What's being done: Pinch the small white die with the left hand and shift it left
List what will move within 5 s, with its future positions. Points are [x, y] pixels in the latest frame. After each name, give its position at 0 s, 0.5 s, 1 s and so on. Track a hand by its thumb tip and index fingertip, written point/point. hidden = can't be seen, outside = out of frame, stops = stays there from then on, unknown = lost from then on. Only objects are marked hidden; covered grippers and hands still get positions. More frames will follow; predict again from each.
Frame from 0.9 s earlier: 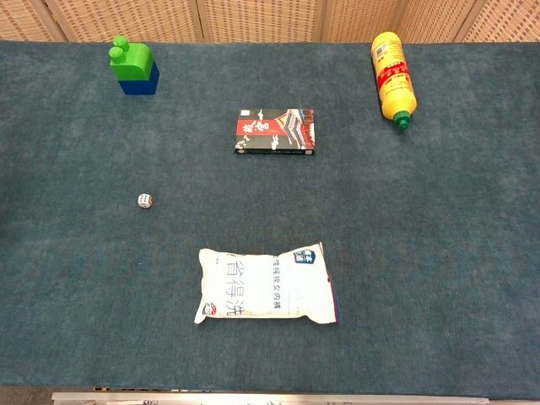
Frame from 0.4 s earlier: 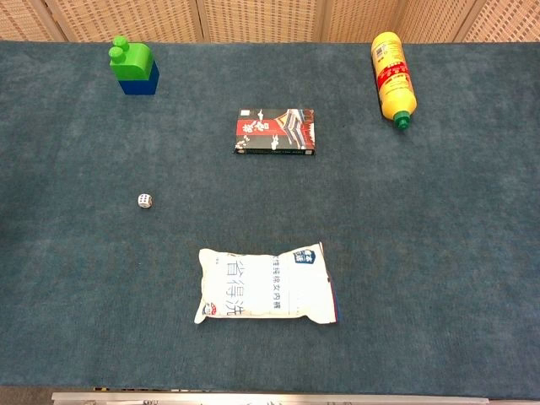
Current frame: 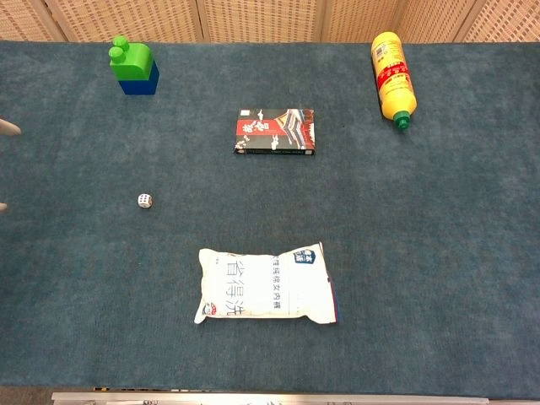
small white die: [145, 201] [145, 201] [145, 201] [145, 201] [145, 201] [145, 201] [145, 201] [142, 201] [135, 200] [131, 199] [126, 199]
left hand: [5, 206]/[19, 132] [55, 228]/[94, 166] [86, 209]/[122, 185] [112, 199]/[149, 197] [124, 204]/[163, 199] [125, 208]/[161, 202] [122, 208]/[157, 203] [116, 208]/[150, 203] [108, 207]/[141, 202] [100, 203]/[135, 198] [92, 201]/[129, 194]

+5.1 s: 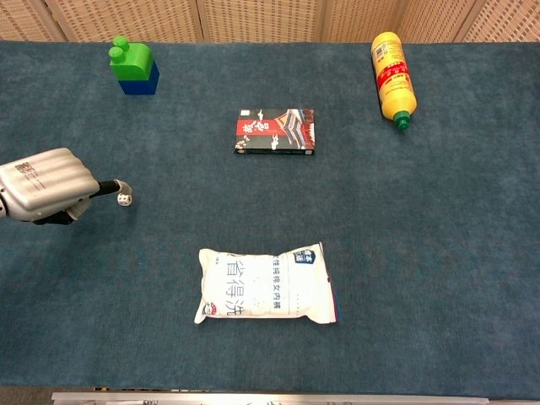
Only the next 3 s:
small white die: [125, 199] [125, 199] [125, 199] [124, 196] [127, 192] [131, 183] [132, 180]
left hand: [90, 201]/[128, 193] [84, 213]/[123, 203] [87, 215]/[124, 208] [86, 210]/[121, 204] [89, 203]/[123, 198] [92, 193]/[127, 186] [89, 178]/[125, 172]

